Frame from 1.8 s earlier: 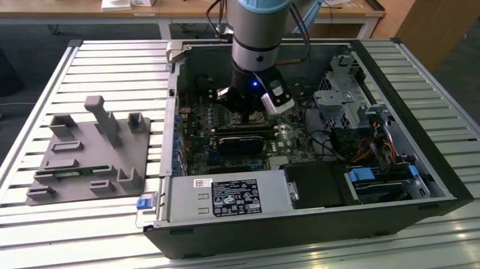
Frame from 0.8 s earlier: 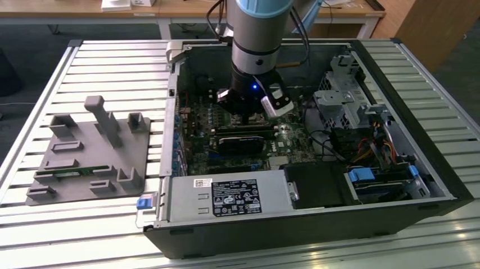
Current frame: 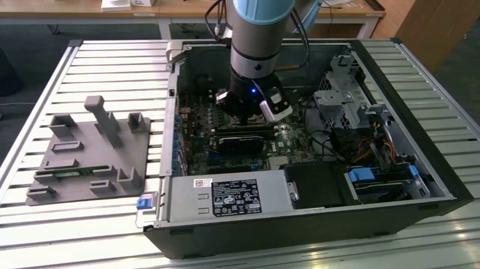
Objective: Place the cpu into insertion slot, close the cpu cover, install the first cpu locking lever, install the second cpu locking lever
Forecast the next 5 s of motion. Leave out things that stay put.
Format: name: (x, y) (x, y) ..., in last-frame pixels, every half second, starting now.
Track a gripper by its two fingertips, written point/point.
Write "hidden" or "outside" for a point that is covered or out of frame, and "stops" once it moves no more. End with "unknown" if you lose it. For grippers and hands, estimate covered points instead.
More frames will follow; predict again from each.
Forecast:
gripper: (243, 127)/(242, 127) (239, 127)/(238, 127) (237, 129)/(237, 129) (237, 130)/(237, 130) (237, 131)/(237, 131) (235, 132)/(235, 132) (234, 133)/(234, 133) (234, 133)/(234, 133) (234, 132)/(234, 132) (235, 128)/(234, 128) (235, 124)/(235, 124)

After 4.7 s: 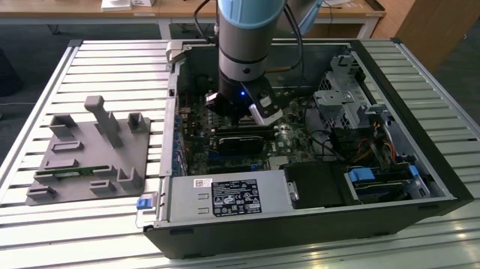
gripper: (235, 126)/(234, 126) (235, 122)/(235, 122) (235, 120)/(235, 120) (235, 116)/(235, 116) (239, 116)/(239, 116) (244, 118)/(244, 118) (244, 120)/(244, 120) (242, 122)/(242, 122) stops

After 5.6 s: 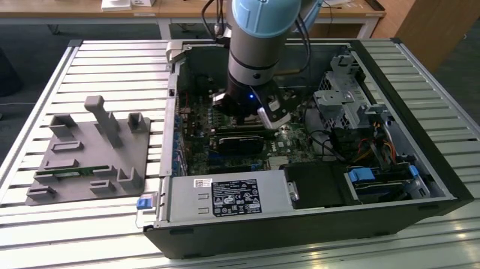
gripper: (240, 125)/(239, 125) (238, 127)/(238, 127) (237, 129)/(237, 129) (237, 130)/(236, 130) (236, 130)/(236, 130) (236, 131)/(235, 131) stops

